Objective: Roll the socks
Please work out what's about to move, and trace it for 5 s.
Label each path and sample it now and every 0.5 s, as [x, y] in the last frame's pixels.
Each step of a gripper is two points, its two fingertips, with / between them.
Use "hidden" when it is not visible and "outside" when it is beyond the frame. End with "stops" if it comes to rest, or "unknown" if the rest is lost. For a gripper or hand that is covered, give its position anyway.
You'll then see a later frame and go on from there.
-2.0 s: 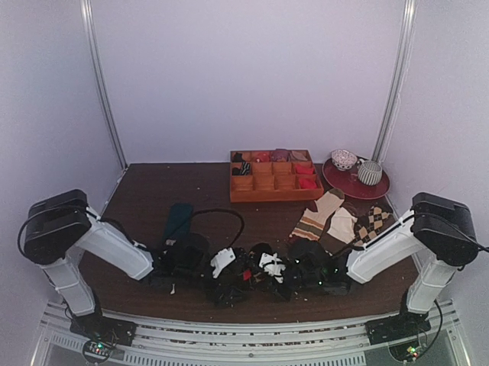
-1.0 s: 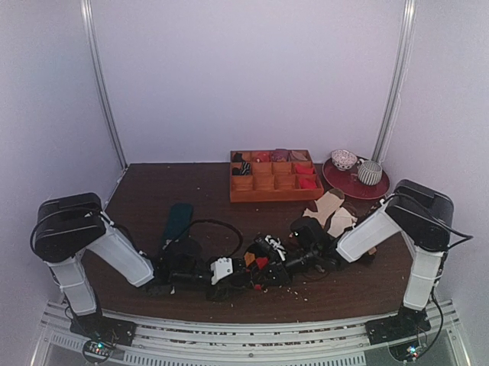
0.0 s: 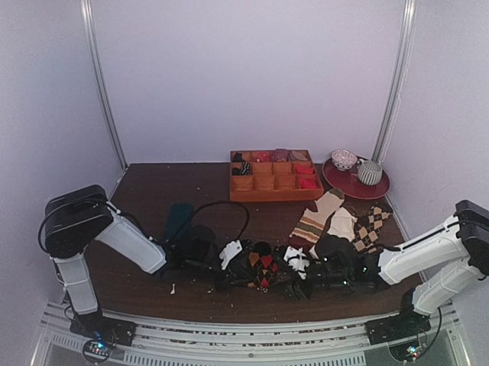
black, red and orange argyle socks: [262, 265] [263, 265] [254, 267] [248, 274] [248, 275] [251, 275] [261, 274] [262, 272] [262, 272] [260, 271] [252, 271]
left gripper: [254, 281]/[254, 276] [257, 282]/[257, 277] [243, 292]/[236, 286] [241, 297]/[241, 277] [237, 300]/[240, 278] [245, 287]/[246, 278] [255, 284]/[255, 279] [255, 282]/[255, 278] [254, 282]/[254, 278] [247, 287]/[246, 282] [236, 296]/[233, 288]
right gripper: [270, 287]/[274, 260] [263, 286]/[265, 266] [252, 283]/[252, 272] [247, 288]/[249, 278] [247, 288]/[248, 280] [252, 289]/[253, 280] [269, 287]/[271, 278] [264, 290]/[266, 275] [256, 289]/[259, 275] [254, 286]/[256, 273] [253, 282]/[254, 270]

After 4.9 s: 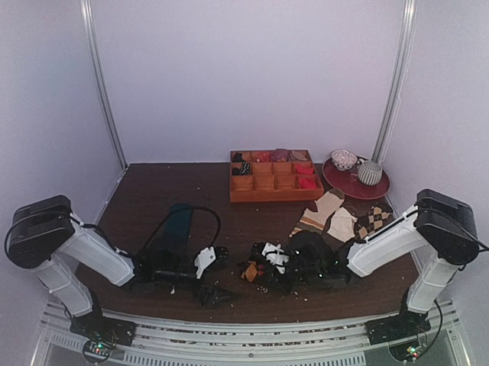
black, red and orange argyle socks: [254, 269] [245, 277] [243, 278] [245, 278] [250, 276] [250, 276] [248, 277] [243, 277] stops
left gripper: [234, 297]/[231, 292] [245, 296]/[238, 274] [241, 296]/[235, 276] [241, 291]/[238, 278] [247, 288]/[245, 280] [249, 288]/[248, 282] [247, 288]/[246, 283] [235, 296]/[233, 290] [225, 300]/[221, 295] [233, 298]/[229, 283] [235, 295]/[233, 276]
right gripper: [255, 281]/[256, 268] [248, 288]/[248, 277] [246, 289]/[248, 279] [247, 290]/[249, 279] [254, 288]/[257, 278] [254, 290]/[255, 278] [247, 290]/[247, 276] [241, 288]/[240, 275] [244, 286]/[239, 274] [248, 286]/[241, 274] [251, 286]/[243, 274]

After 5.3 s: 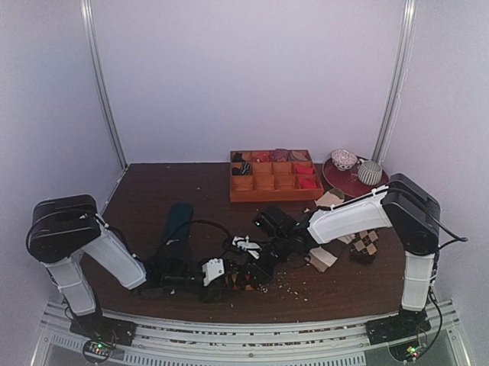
black, red and orange argyle socks: [241, 278] [243, 278] [249, 277] [257, 276] [260, 275] [260, 275] [259, 275] [260, 275] [265, 246] [274, 191] [281, 171]
left gripper: [233, 294]/[233, 274] [235, 289]/[234, 273] [244, 285]/[242, 274] [251, 283]/[249, 276] [253, 282]/[251, 274] [253, 282]/[251, 274] [253, 282]/[251, 274] [254, 281]/[252, 274] [243, 273]/[240, 268] [225, 253]/[220, 249] [219, 235]/[215, 231]
right gripper: [252, 286]/[244, 274] [254, 286]/[244, 275] [261, 283]/[252, 274] [268, 271]/[265, 264] [269, 260]/[263, 254] [272, 274]/[259, 264] [264, 283]/[259, 272] [265, 280]/[260, 272] [269, 251]/[267, 242] [276, 198]/[275, 189] [282, 179]/[278, 169]

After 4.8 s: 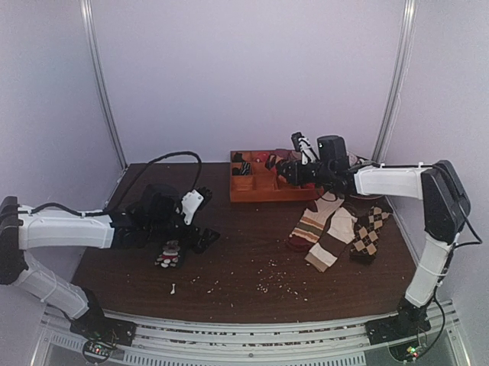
black, red and orange argyle socks: [278, 166] [283, 174] [285, 177] [287, 180] stops
right gripper: [280, 175]/[277, 165] [284, 182]/[280, 173] [286, 184]/[282, 175] [288, 186]/[284, 177] [287, 188]/[283, 179] [286, 188]/[283, 179] [286, 188]/[283, 179] [284, 188]/[281, 179] [287, 186]/[281, 178] stops

